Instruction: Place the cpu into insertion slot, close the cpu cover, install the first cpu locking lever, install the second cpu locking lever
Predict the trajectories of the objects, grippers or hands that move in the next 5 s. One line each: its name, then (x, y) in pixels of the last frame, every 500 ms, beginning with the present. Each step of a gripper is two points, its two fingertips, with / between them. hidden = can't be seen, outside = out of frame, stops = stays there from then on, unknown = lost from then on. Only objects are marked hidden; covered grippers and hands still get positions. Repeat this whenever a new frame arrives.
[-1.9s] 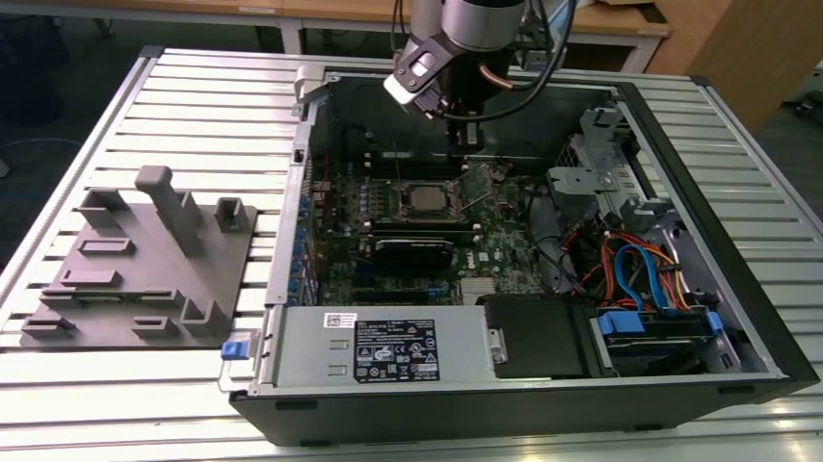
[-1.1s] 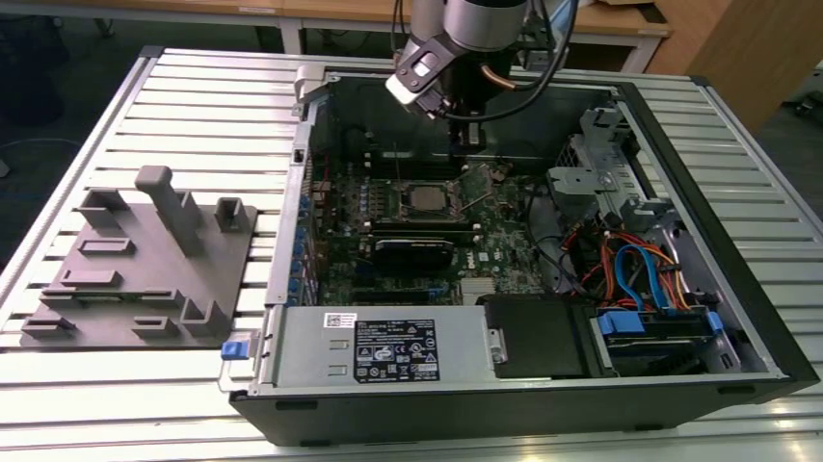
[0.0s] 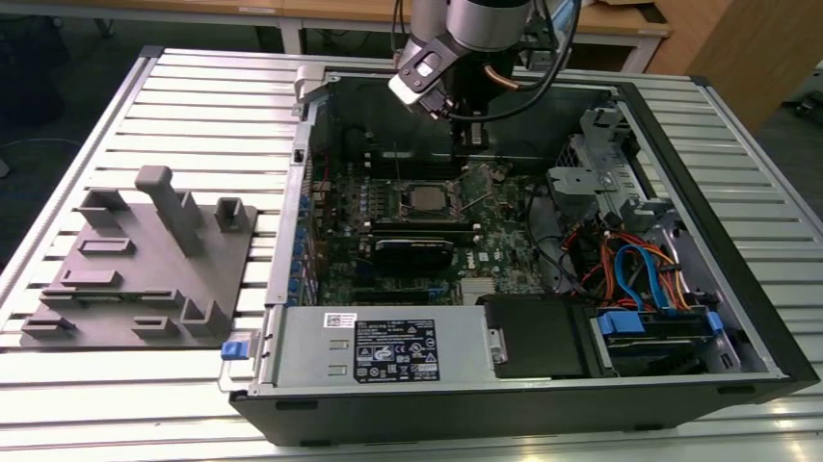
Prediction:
gripper: (455, 174)/(455, 174) (456, 174)/(456, 174) (457, 174)/(457, 174) (458, 174)/(458, 174) (459, 174)/(459, 174) (459, 174)/(459, 174) (459, 174)/(459, 174) (460, 174)/(460, 174) (468, 175)/(468, 174) (476, 175)/(476, 175) (483, 176)/(483, 176)

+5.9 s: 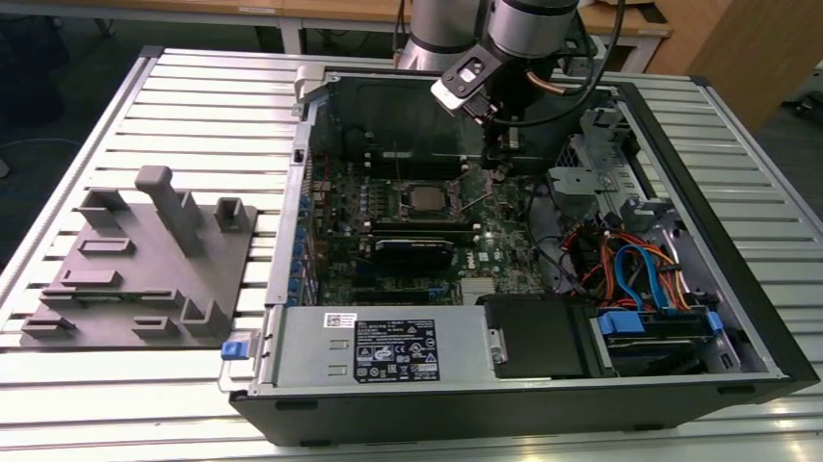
gripper: (485, 176)/(485, 176) (485, 176)/(485, 176) (487, 176)/(487, 176) (493, 177)/(493, 177) (498, 179)/(497, 179) (499, 183)/(499, 183) stops

